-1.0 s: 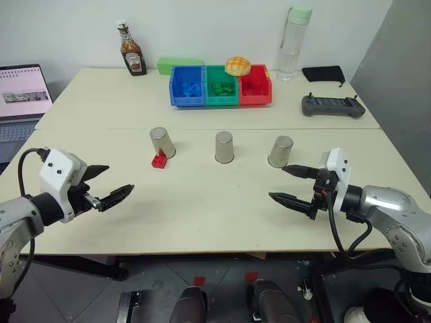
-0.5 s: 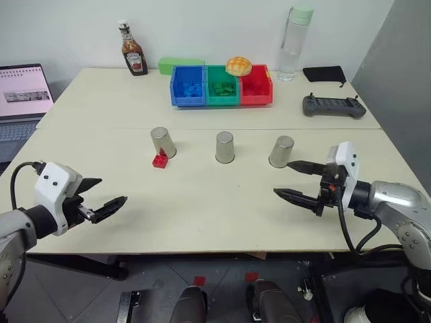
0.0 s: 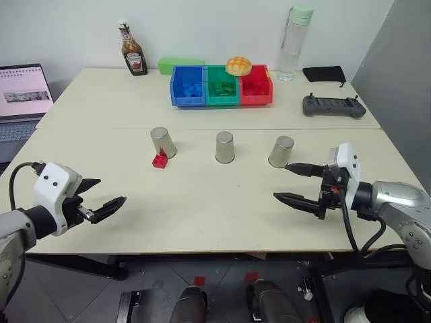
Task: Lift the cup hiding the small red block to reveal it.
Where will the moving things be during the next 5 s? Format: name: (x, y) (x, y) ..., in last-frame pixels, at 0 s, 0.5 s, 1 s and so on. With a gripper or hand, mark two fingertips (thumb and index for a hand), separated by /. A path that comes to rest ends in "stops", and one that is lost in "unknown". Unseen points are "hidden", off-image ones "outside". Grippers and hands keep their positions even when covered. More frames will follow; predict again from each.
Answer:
steel cup: (163, 143) (163, 143) (163, 143) (163, 143) (163, 143) (155, 156) (176, 158) (216, 148) stops
steel cup: (225, 147) (225, 147) (225, 147) (225, 147) (225, 147) (225, 147) (199, 134) (154, 147) stops
left gripper: (101, 180)/(126, 198) (101, 181)/(126, 198) (102, 182)/(127, 199) (104, 182)/(128, 200) (104, 182)/(128, 200) (102, 179)/(127, 196) (102, 177)/(127, 195) (110, 173)/(134, 191) (128, 165)/(150, 185) (141, 162)/(161, 183) (145, 161)/(164, 182)
right gripper: (284, 167)/(273, 194) (283, 167)/(272, 194) (281, 169)/(271, 196) (281, 170)/(271, 197) (281, 170)/(271, 198) (281, 170)/(271, 198) (281, 170)/(271, 198) (275, 166)/(263, 194) (257, 149)/(242, 173) (236, 134)/(217, 152) (220, 134)/(204, 147)
hand on the left: outside outside outside outside (170, 149)/(154, 127) (162, 163)/(143, 140) (204, 131)/(188, 126) (272, 122)/(254, 123) (341, 92)/(329, 87) outside outside
hand on the right: outside outside outside outside outside (251, 78)/(239, 90) (171, 145)/(159, 154) (256, 118)/(246, 129) (419, 91)/(418, 110) outside outside

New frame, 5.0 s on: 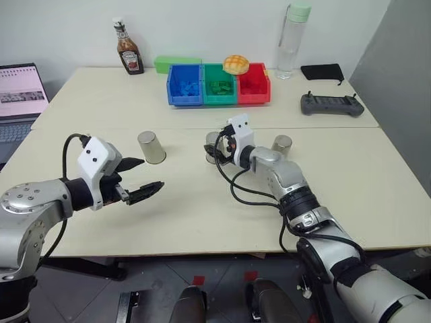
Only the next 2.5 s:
steel cup: (215, 148) (210, 148) (205, 126) (236, 146) stops
left gripper: (145, 161)/(164, 182) (143, 161)/(163, 182) (143, 158)/(164, 180) (153, 149)/(171, 172) (155, 153)/(172, 175) (135, 166)/(155, 188)
right gripper: (220, 134)/(204, 147) (213, 136)/(199, 147) (213, 115)/(197, 123) (239, 135)/(226, 144) (242, 126)/(224, 135) (269, 145)/(252, 167)

